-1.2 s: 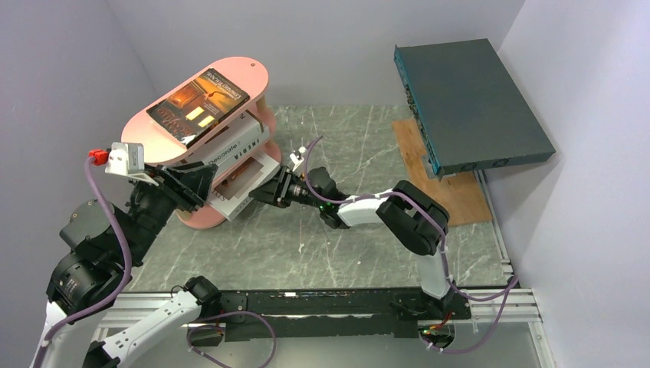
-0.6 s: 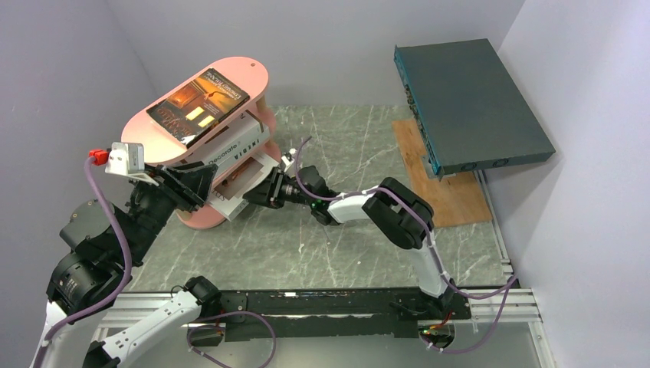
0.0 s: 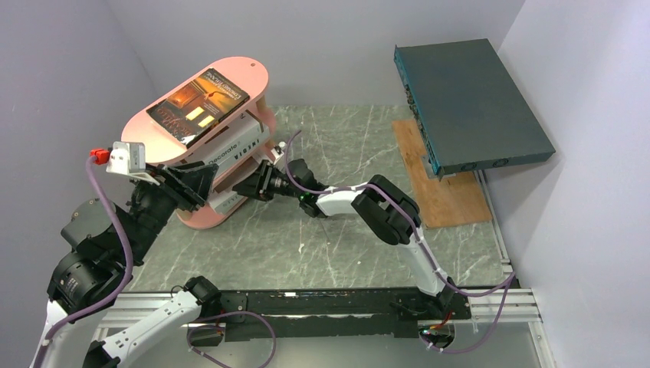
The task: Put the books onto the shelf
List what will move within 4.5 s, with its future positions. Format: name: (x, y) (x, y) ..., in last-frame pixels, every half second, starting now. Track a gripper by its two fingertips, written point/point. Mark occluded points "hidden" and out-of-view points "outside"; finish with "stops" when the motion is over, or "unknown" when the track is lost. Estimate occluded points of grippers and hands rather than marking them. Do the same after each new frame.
robot's left gripper: (203, 162)/(216, 163) (203, 163)/(216, 164) (202, 163)/(215, 164) (202, 163)/(215, 164) (205, 168)/(218, 169) (205, 168)/(218, 169) (205, 168)/(218, 169) (212, 166)/(226, 166) (215, 162)/(249, 164) (243, 175)/(274, 181)
robot's right gripper: (234, 188)/(238, 191) (250, 194)/(256, 198) (250, 176)/(255, 180) (249, 169)/(254, 173) (259, 167)/(264, 172) (265, 158)/(270, 163) (266, 158)/(271, 163) (270, 173)/(290, 177) (322, 177)/(352, 174) (361, 188)/(394, 187)

